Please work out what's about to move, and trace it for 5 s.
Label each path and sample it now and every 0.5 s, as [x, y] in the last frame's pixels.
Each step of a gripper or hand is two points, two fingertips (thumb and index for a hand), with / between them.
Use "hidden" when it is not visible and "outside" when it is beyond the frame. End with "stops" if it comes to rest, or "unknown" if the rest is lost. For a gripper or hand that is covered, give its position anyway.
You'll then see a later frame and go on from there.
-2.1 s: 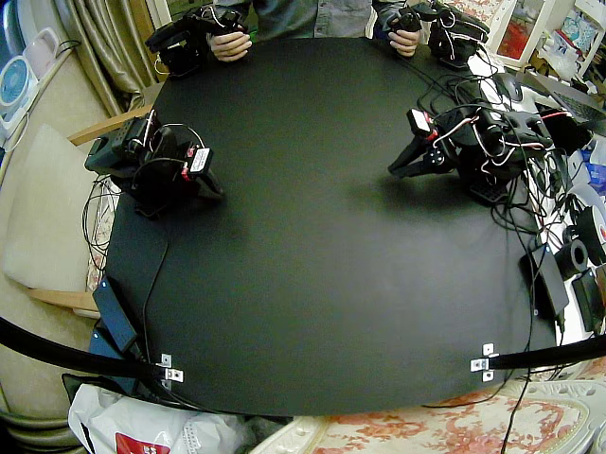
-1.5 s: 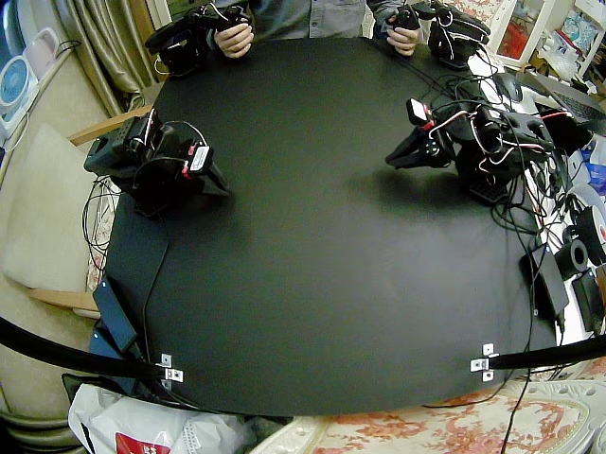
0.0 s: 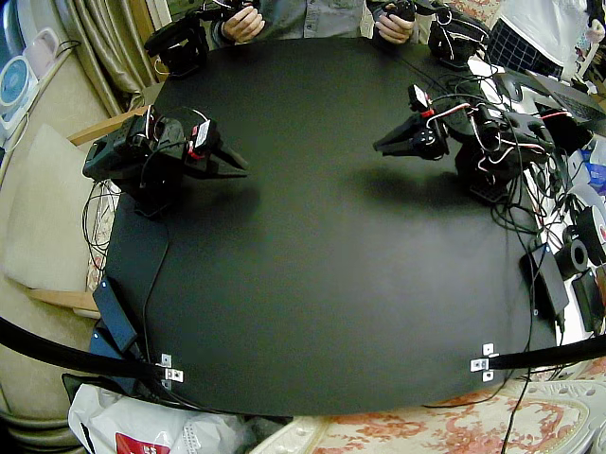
left gripper: [247, 175]/[249, 167] [256, 158]/[255, 152] [258, 160]/[256, 154] [256, 161]/[255, 154] [256, 154]/[255, 147] [258, 141]/[257, 135] [254, 140]/[253, 133] [237, 119]/[235, 112] [194, 27]/[190, 21] [216, 47]/[214, 41] [239, 68]/[237, 61]
visitor's left hand: outside outside outside [280, 88]/[266, 160] [272, 101]/[253, 164] outside outside outside outside outside outside
visitor's right hand with wristwatch: outside outside outside [494, 25]/[500, 30] [494, 29]/[499, 34] [496, 37]/[501, 42] outside [264, 60]/[239, 85] [341, 5]/[329, 0] outside outside

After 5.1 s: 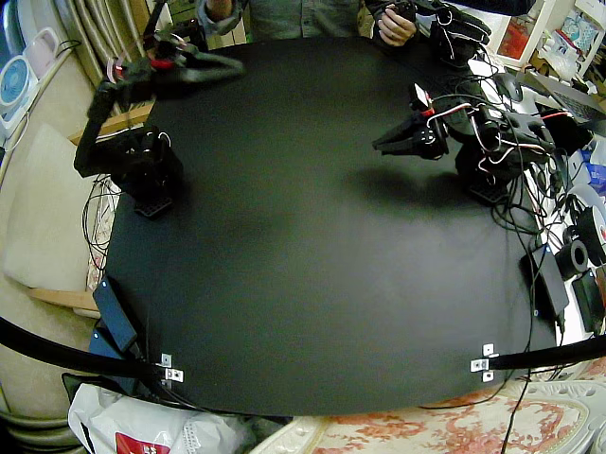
left gripper: [243, 72]/[241, 65] [226, 58]/[224, 53] [218, 57]/[215, 51] [211, 55]/[209, 49] [233, 150]/[233, 144] [227, 191]/[228, 186] stops
right gripper: [375, 149]/[372, 143] [376, 152]/[373, 146] [376, 152]/[373, 147] [375, 151]/[372, 147] [375, 151]/[372, 147] [376, 153]/[374, 148] [377, 155]/[375, 150] [378, 156]/[375, 151] [379, 104]/[376, 98] [374, 85]/[369, 77] [385, 75]/[380, 67]
operator's left hand: outside outside outside outside [238, 16]/[246, 21] [236, 21]/[244, 27] [234, 25]/[241, 31] [233, 26]/[240, 32] outside [234, 24]/[241, 30] [234, 24]/[241, 30]
visitor's left hand: outside outside outside outside outside outside outside [264, 71]/[251, 97] [248, 39]/[202, 47] [324, 4]/[273, 0] [330, 11]/[304, 17]
visitor's right hand with wristwatch: outside outside [331, 21]/[322, 24] [362, 44]/[366, 56] [478, 40]/[486, 49] [531, 66]/[542, 72] [516, 58]/[522, 64] [499, 47]/[502, 53] outside outside outside

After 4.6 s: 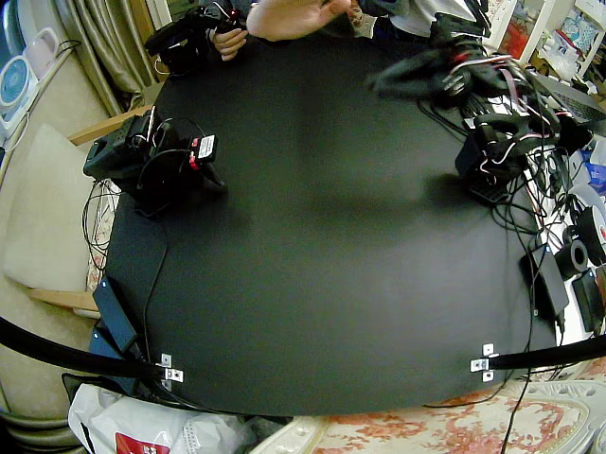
left gripper: [224, 193]/[226, 188] [224, 192]/[226, 188] [224, 192]/[226, 187] [223, 191]/[225, 186] [223, 190]/[225, 185] [223, 190]/[225, 185] [225, 159]/[225, 152] [226, 107]/[225, 97] [230, 104]/[229, 95] [232, 99]/[230, 91] [229, 93]/[227, 85]
right gripper: [372, 90]/[367, 81] [388, 71]/[383, 64] [390, 68]/[385, 60] [380, 75]/[375, 67] [385, 84]/[380, 77] [393, 123]/[389, 117] [398, 152]/[395, 147] [402, 174]/[399, 169] stops
operator's right hand: outside outside outside outside outside [397, 2]/[394, 7] [396, 9]/[396, 17] [396, 22]/[400, 33] stops
visitor's left hand: [348, 4]/[303, 0] [325, 13]/[305, 21] [274, 23]/[271, 21] [237, 19]/[239, 13] [264, 5]/[269, 28] outside outside outside outside outside outside
visitor's right hand with wristwatch: outside outside outside outside outside outside outside [276, 91]/[255, 64] [286, 42]/[298, 24] [303, 10]/[333, 0] [329, 6]/[352, 0]

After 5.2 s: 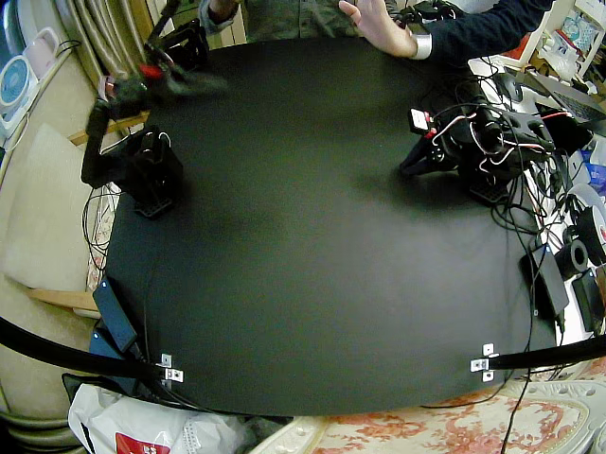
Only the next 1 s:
left gripper: [228, 90]/[226, 82] [228, 104]/[228, 96] [223, 194]/[225, 188]
visitor's right hand with wristwatch: [340, 4]/[360, 0] [359, 1]/[369, 0] [351, 7]/[367, 0]

